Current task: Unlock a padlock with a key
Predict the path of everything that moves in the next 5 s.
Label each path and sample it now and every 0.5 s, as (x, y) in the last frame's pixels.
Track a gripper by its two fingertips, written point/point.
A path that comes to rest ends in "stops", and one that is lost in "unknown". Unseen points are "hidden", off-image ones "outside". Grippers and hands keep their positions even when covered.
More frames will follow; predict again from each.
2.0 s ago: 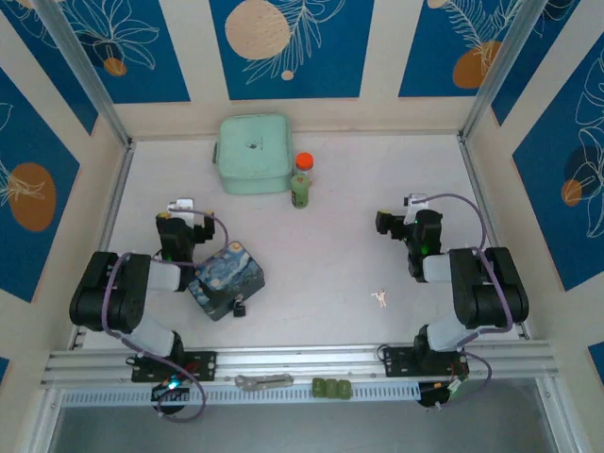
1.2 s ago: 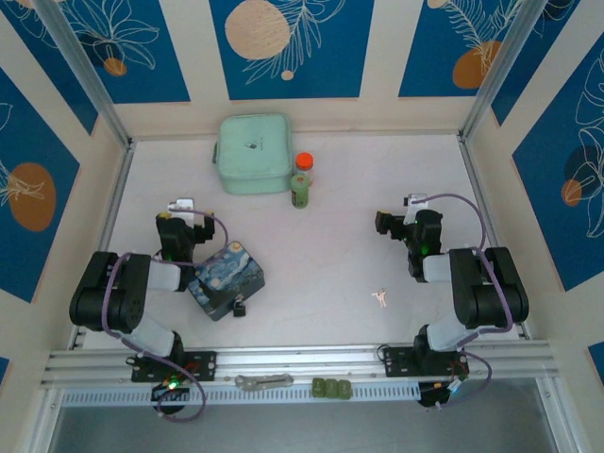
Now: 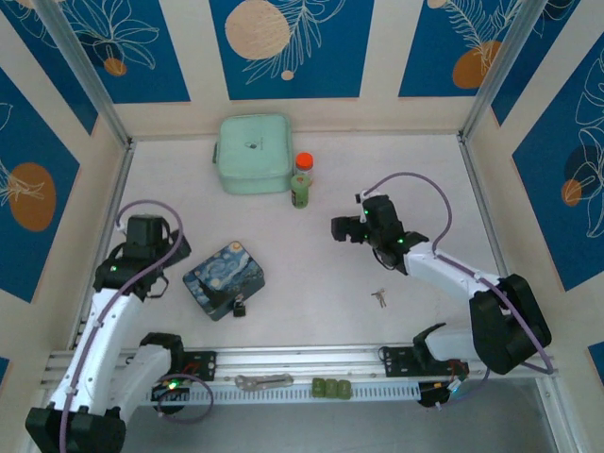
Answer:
blue painted tin box: (224, 280) (224, 280) (257, 260) (284, 244) stops
small black padlock: (239, 308) (239, 308) (268, 289) (291, 274) stops
silver keys on a ring: (380, 296) (380, 296) (380, 296) (380, 296) (380, 296) hidden (355, 293) (354, 288) (354, 289) (352, 292) (348, 284)
left gripper: (142, 241)/(184, 249) (192, 284)/(212, 303) (227, 260)/(244, 279) (255, 238)/(269, 258) (258, 223)/(270, 255) (266, 218)/(272, 257) stops
right gripper: (335, 226)/(375, 228) (328, 234)/(367, 236) (349, 230)/(387, 239) (365, 235)/(401, 249) (361, 275)/(395, 286) (350, 298)/(382, 304) (344, 290)/(373, 296) (351, 277)/(378, 288) (348, 280)/(370, 289) (346, 284)/(357, 288) (345, 277)/(349, 279)

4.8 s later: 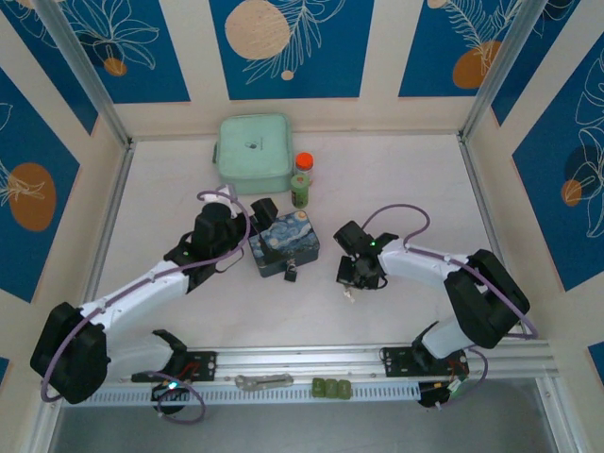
silver keys on a ring: (348, 292) (347, 273) (347, 260) (349, 264) (349, 276) (348, 279) (347, 281) (347, 285) (350, 277) (351, 245) (347, 210)
left gripper: (262, 217)/(270, 257) (271, 216)/(271, 254) (280, 215)/(274, 251) (286, 212)/(276, 249) (285, 210)/(274, 249) (284, 210)/(273, 249) (282, 210)/(273, 249) (283, 209)/(273, 249) (290, 205)/(275, 246) (303, 199)/(290, 237) (321, 191)/(311, 225)
right gripper: (343, 284)/(348, 286) (346, 267)/(350, 269) (349, 255)/(351, 257) (350, 260)/(353, 262) (348, 272)/(355, 274) (344, 277)/(354, 279) (343, 281)/(352, 282) (342, 283)/(348, 284) (347, 273)/(350, 274) (352, 240)/(355, 242) (350, 201)/(352, 204)

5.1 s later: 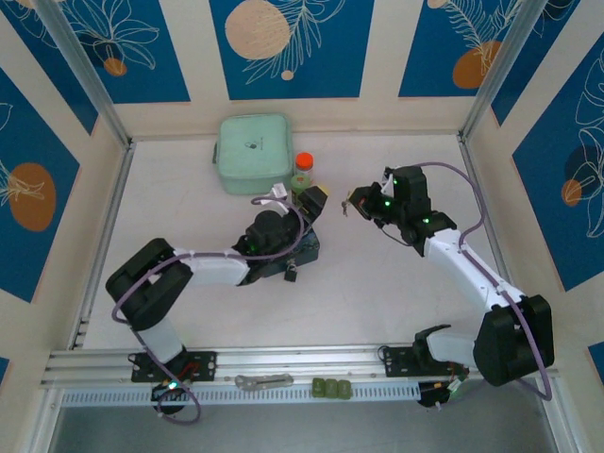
silver keys on a ring: (345, 205) (341, 203) hidden hidden (336, 213) (337, 211) stops
left gripper: (325, 190)/(315, 223) (339, 190)/(328, 226) (339, 189)/(328, 224) (339, 189)/(329, 225) (337, 190)/(330, 224) (336, 195)/(331, 217) (335, 201)/(333, 210) (333, 201)/(333, 204) stops
right gripper: (348, 194)/(350, 197) (341, 193)/(343, 196) (337, 198)/(339, 201) (338, 199)/(340, 202) (336, 205)/(337, 208) (337, 205)/(339, 209) (340, 204)/(342, 208) (347, 198)/(355, 214) (350, 196)/(362, 218) (344, 198)/(351, 212) (337, 195)/(340, 201)

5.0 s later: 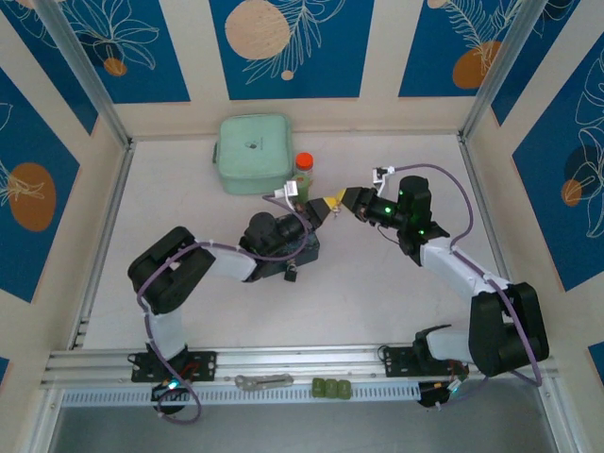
left gripper: (335, 201)/(335, 204) (339, 205)/(339, 208) (327, 205)/(327, 208) (335, 212)/(335, 215) (338, 213)/(338, 216) (330, 210)/(330, 212) (327, 209)/(327, 211) (327, 207)/(327, 210) (327, 206)/(327, 209) (328, 204)/(328, 207) (332, 201)/(332, 205)
right gripper: (337, 195)/(340, 201) (336, 193)/(339, 199) (334, 187)/(336, 192) (325, 196)/(329, 202) (323, 193)/(335, 205) (328, 207)/(332, 212) (329, 211)/(330, 214) (328, 211)/(329, 214) (327, 210)/(328, 213) (326, 212)/(327, 215) (325, 215)/(326, 218)

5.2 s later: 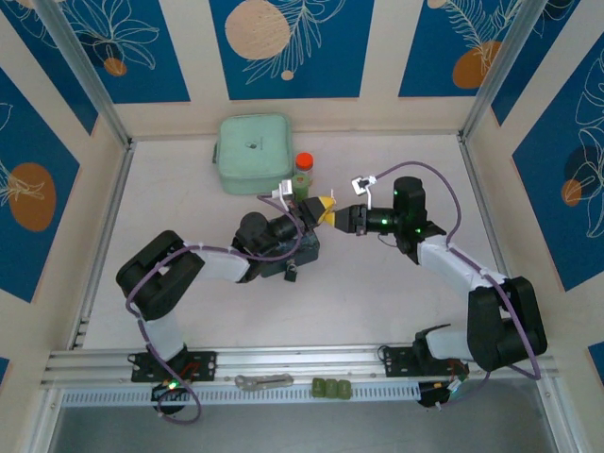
silver keys on a ring: (332, 204) (336, 207) (330, 212) (318, 217) stops
left gripper: (334, 200)/(333, 204) (336, 197)/(331, 210) (328, 200)/(322, 221) (316, 204)/(310, 233) (313, 198)/(310, 232) (314, 198)/(311, 226) (316, 201)/(313, 221) (318, 200)/(313, 226) stops
right gripper: (325, 216)/(326, 219) (329, 215)/(330, 218) (327, 214)/(327, 217) (317, 216)/(318, 219) stops

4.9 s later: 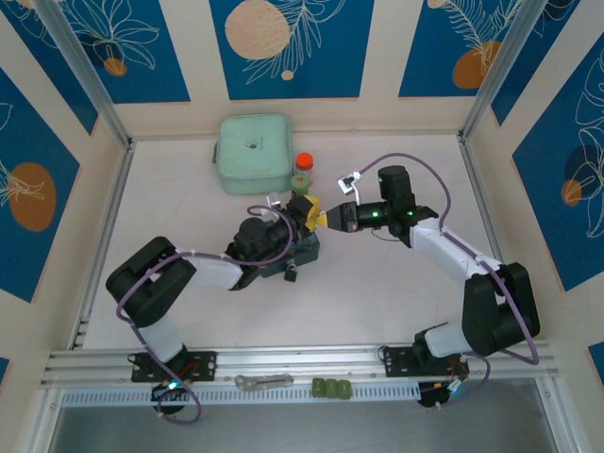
left gripper: (319, 201)/(313, 227) (320, 205)/(315, 221) (320, 206)/(316, 218) (323, 201)/(322, 207) (326, 200)/(326, 203) (328, 201)/(328, 204) (327, 199)/(327, 202) stops

